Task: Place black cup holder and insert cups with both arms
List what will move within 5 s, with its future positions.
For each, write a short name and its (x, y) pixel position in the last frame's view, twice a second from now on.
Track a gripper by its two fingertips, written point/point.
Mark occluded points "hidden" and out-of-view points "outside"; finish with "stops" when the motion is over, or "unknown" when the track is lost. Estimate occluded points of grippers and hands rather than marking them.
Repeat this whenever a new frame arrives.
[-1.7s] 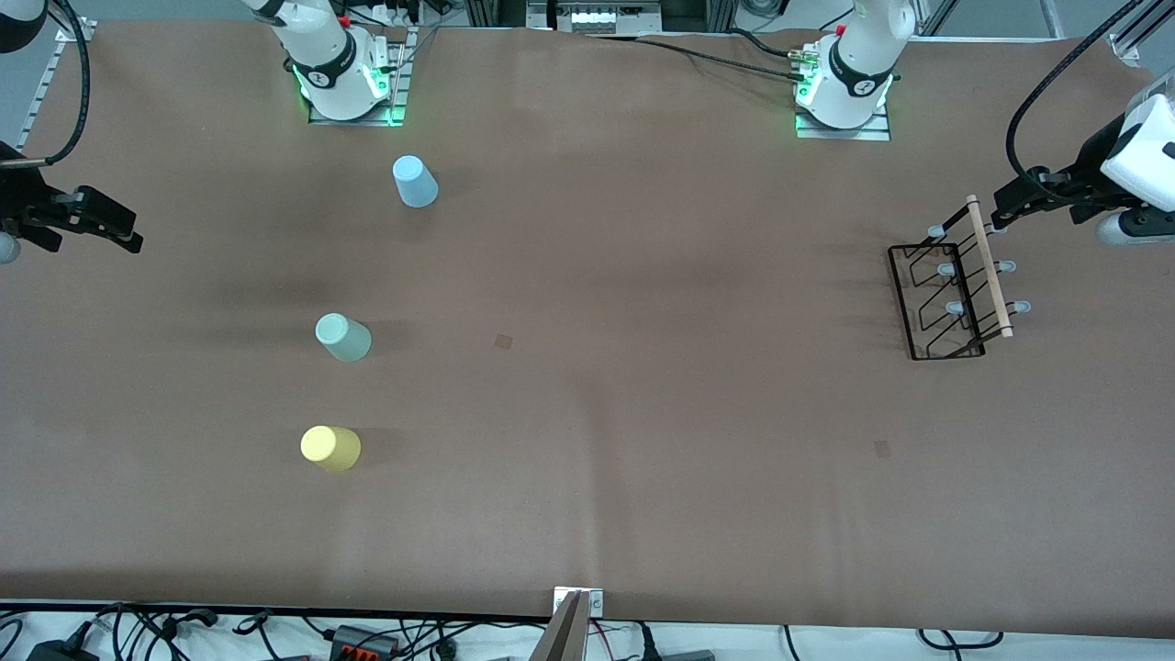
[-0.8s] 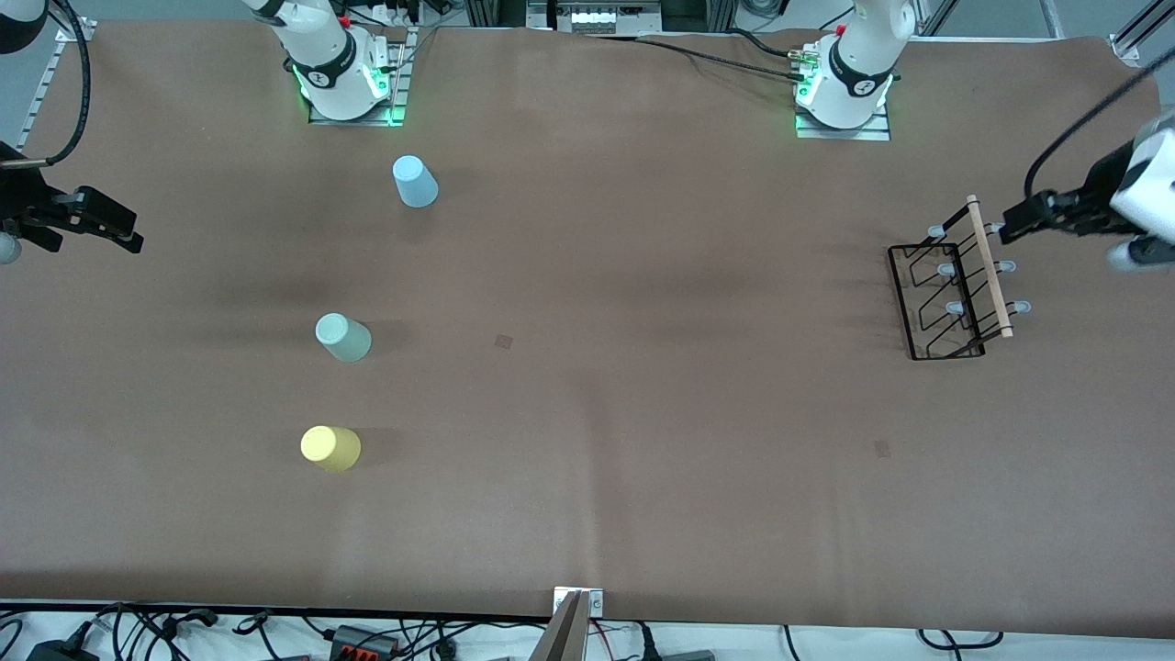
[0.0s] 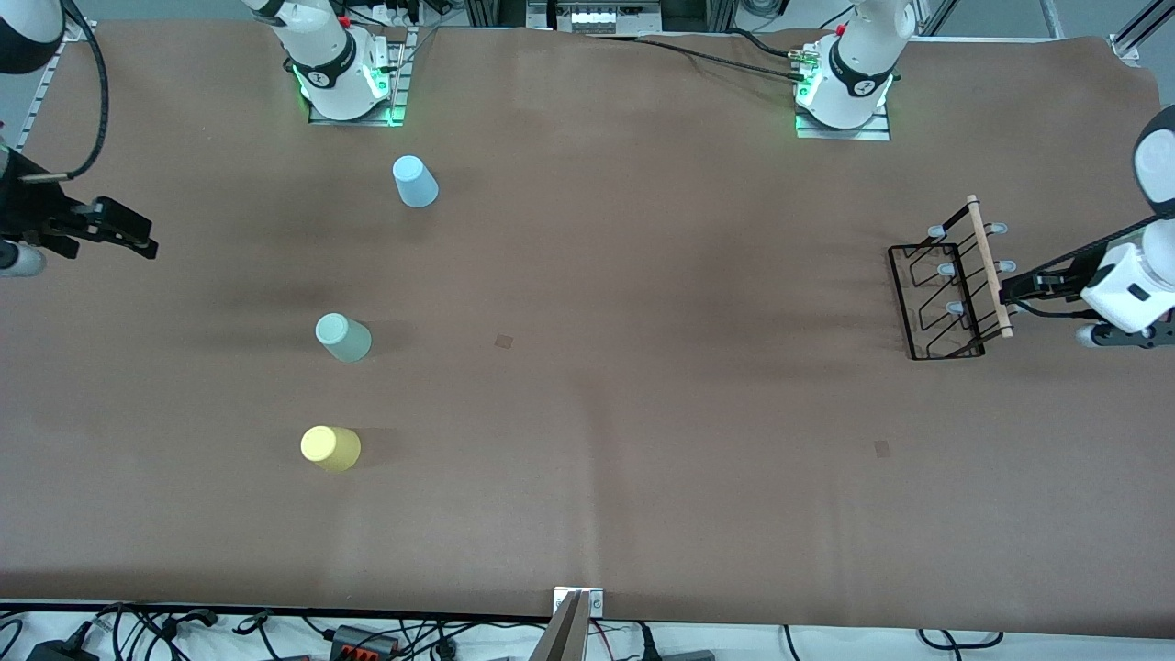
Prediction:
black wire cup holder with wooden handle: (955, 286) (955, 286) (955, 286) (955, 286) (955, 286) (954, 286) (954, 286) (953, 286) (933, 278) (853, 270) (761, 269)
robot's left gripper: (1004, 297)/(1064, 296) (989, 270)/(1045, 273) (975, 256)/(1028, 258) (969, 256)/(1016, 258) (970, 256)/(1006, 257) (972, 256)/(999, 257) (978, 256)/(991, 257) (980, 257)/(989, 257) (967, 245)/(976, 246) (886, 240)/(896, 240) (757, 232)/(767, 232)
robot's right gripper: (80, 253)/(153, 253) (102, 263)/(173, 262) (156, 283)/(222, 279) (178, 297)/(241, 292) (192, 308)/(253, 304) (195, 313)/(257, 307) (189, 322)/(252, 317) (196, 320)/(258, 316) (251, 335)/(308, 330) (289, 344)/(339, 341) (305, 346)/(353, 344)

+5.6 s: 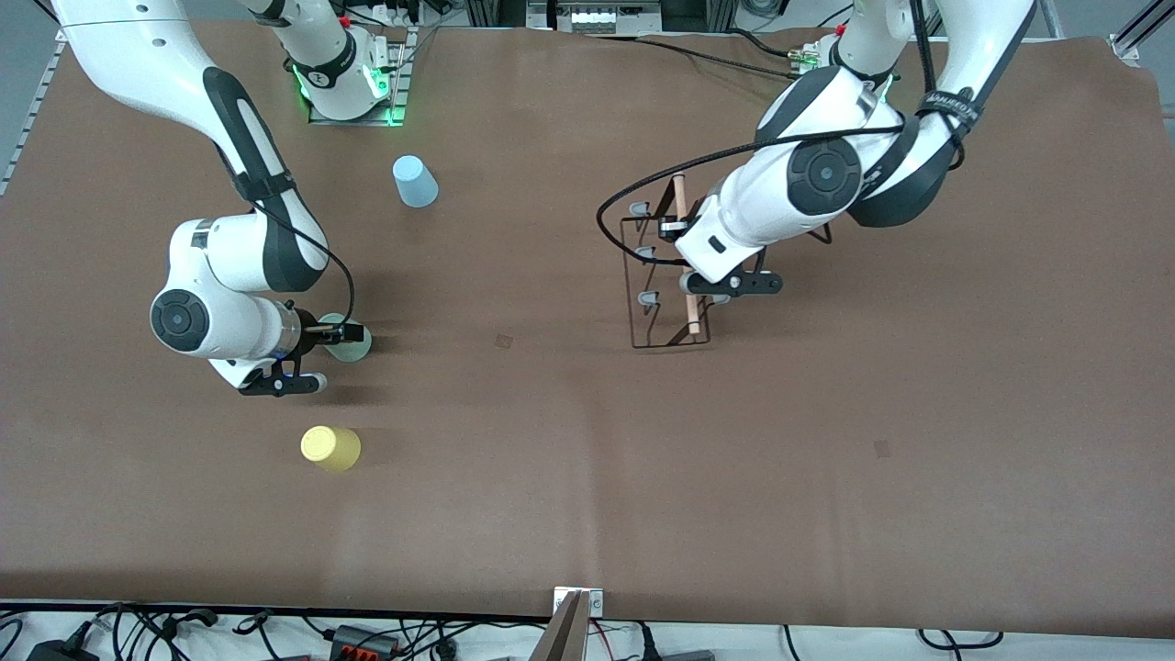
black wire cup holder with wooden handle: (670, 272) (641, 272) (628, 270) stops
pale green cup: (343, 336) (343, 336) (343, 336) (338, 342) (328, 352) (328, 355) (362, 332) (406, 303) hidden hidden hidden
robot's left gripper: (679, 238)/(689, 239) (640, 236)/(649, 236) (623, 240)/(632, 240) (619, 238)/(628, 238) (615, 236)/(628, 236) (630, 224)/(663, 222) (749, 234)/(787, 230) (874, 225)/(926, 217) (870, 225)/(938, 215) (915, 247)/(984, 234) (955, 261)/(1025, 247)
robot's right gripper: (308, 339)/(355, 337) (311, 330)/(359, 330) (308, 330)/(355, 332) (312, 330)/(353, 332) (311, 338)/(344, 339) (289, 351)/(326, 351) (328, 327)/(367, 322) (425, 263)/(463, 248) (515, 205)/(550, 187) (554, 206)/(588, 190) (556, 212)/(590, 196)

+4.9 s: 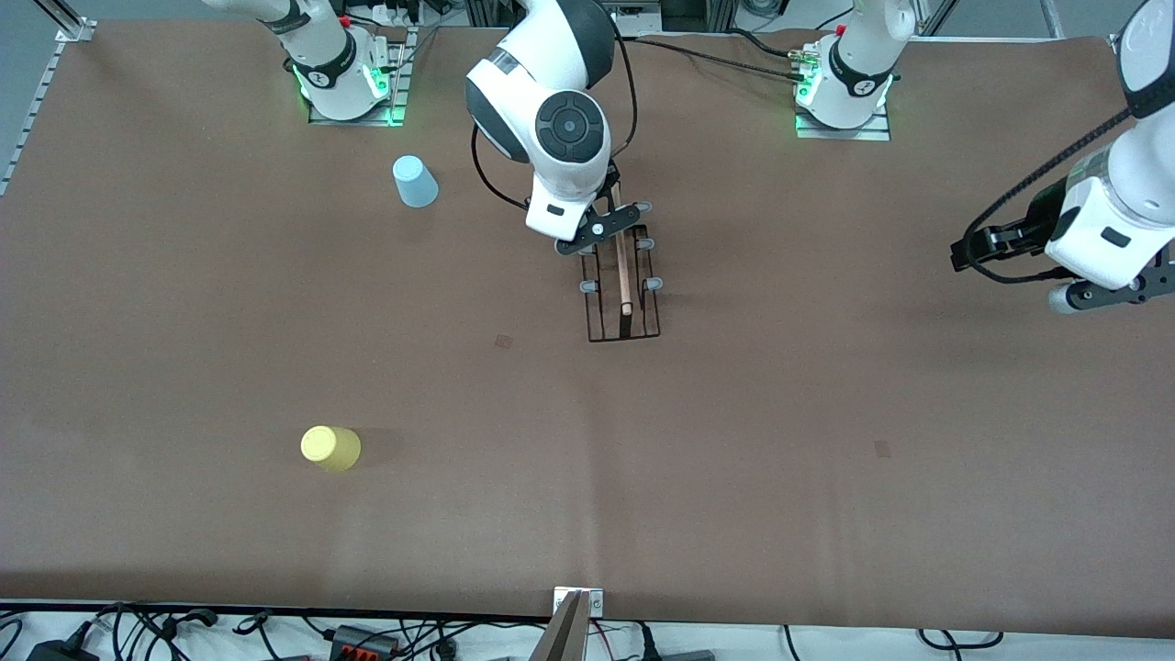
robot's right gripper: (555, 211)/(589, 195) (561, 214)/(594, 198) (565, 219)/(596, 204) (553, 225)/(601, 204) (454, 265)/(514, 251) (310, 341)/(372, 345) (257, 385)/(314, 396) (259, 409)/(312, 422) (278, 427)/(328, 438) (278, 445)/(329, 454) (284, 448)/(335, 456)

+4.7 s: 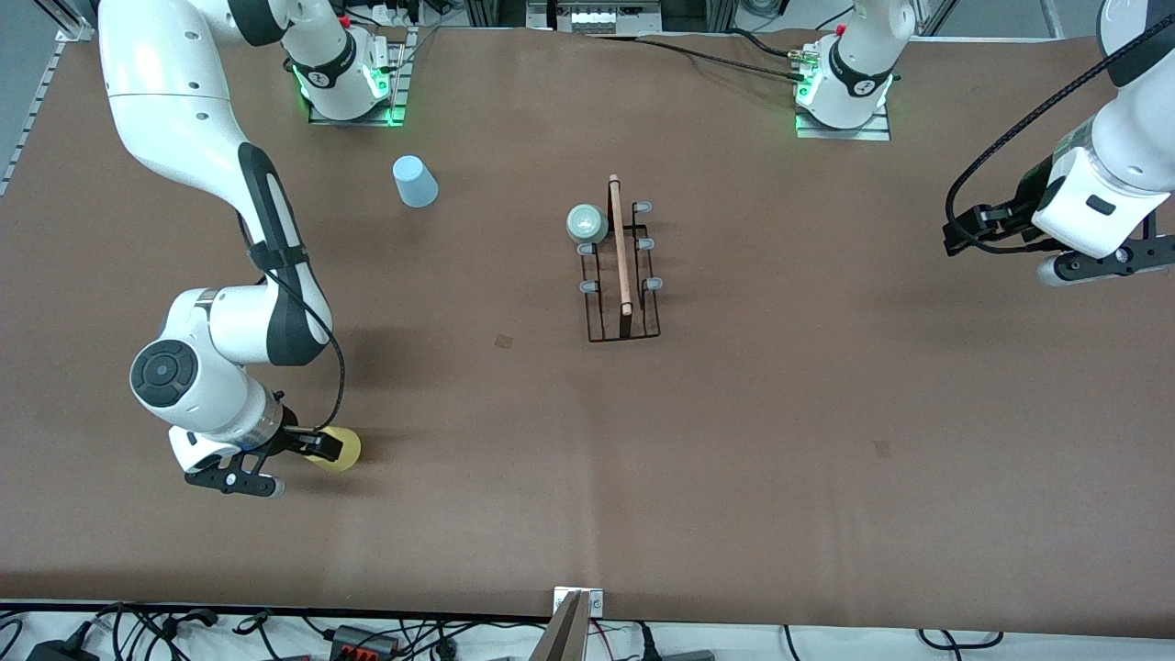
yellow cup: (330, 448) (330, 448) (330, 448) (330, 449) (329, 449) (332, 436) (380, 393) (482, 325) (549, 281) hidden hidden
robot's right gripper: (279, 447)/(330, 456) (289, 449)/(340, 455) (292, 449)/(343, 451) (292, 450)/(343, 452) (301, 452)/(337, 453) (305, 445)/(340, 445) (338, 414)/(377, 410) (456, 330)/(498, 321) (542, 295)/(582, 284) (564, 304)/(601, 293) (576, 303)/(612, 292)

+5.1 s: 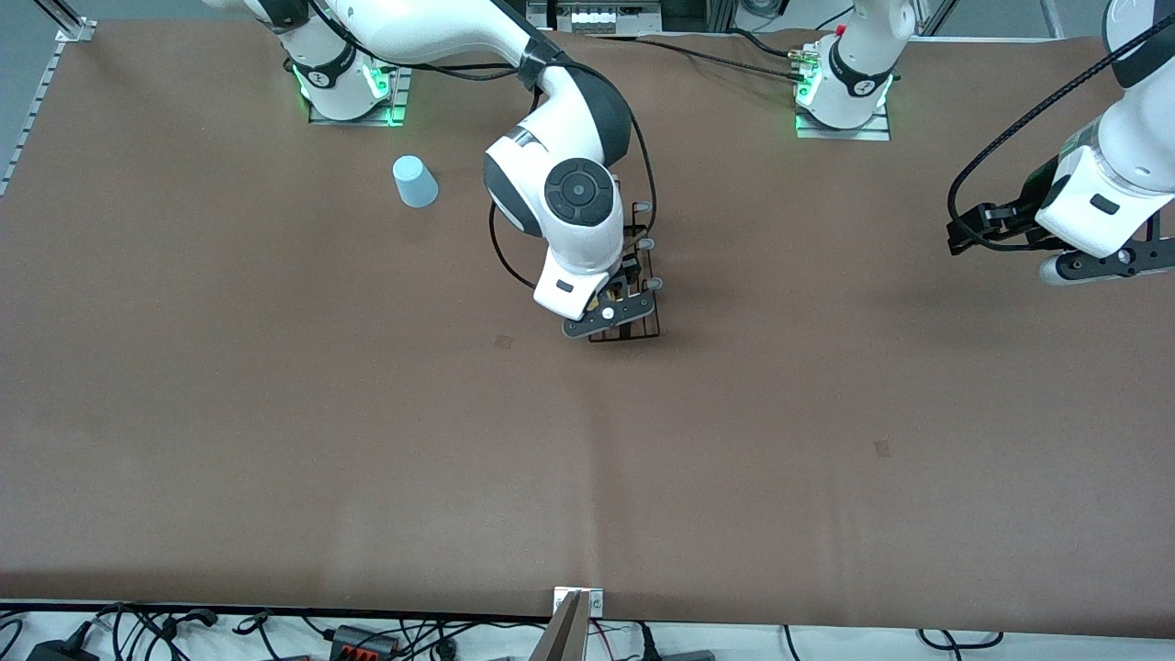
robot's right gripper: (576, 303)/(611, 292) (577, 307)/(612, 295) (575, 307)/(610, 296) (574, 307)/(608, 296) (577, 311)/(614, 300) (569, 315)/(621, 300) (498, 328)/(560, 320) (395, 338)/(463, 337) (289, 363)/(356, 370) (131, 355)/(196, 373) (24, 314)/(95, 323)

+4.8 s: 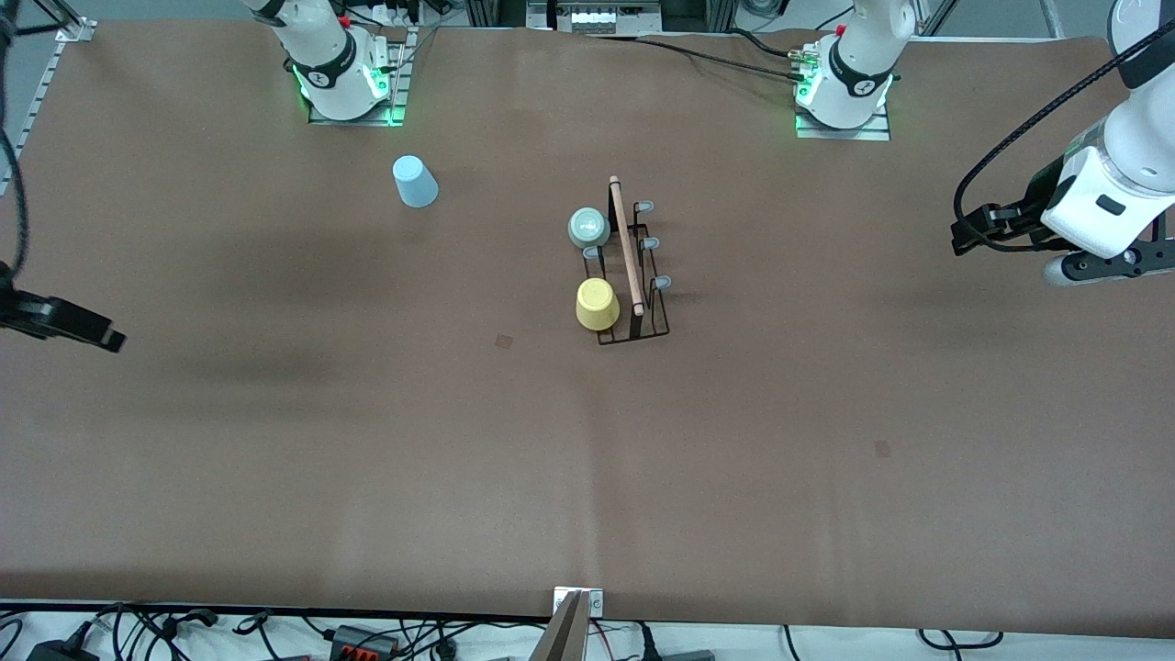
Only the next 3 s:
robot's right gripper: (50, 331)/(117, 343) (42, 302)/(113, 307) (65, 260)/(135, 265) stops

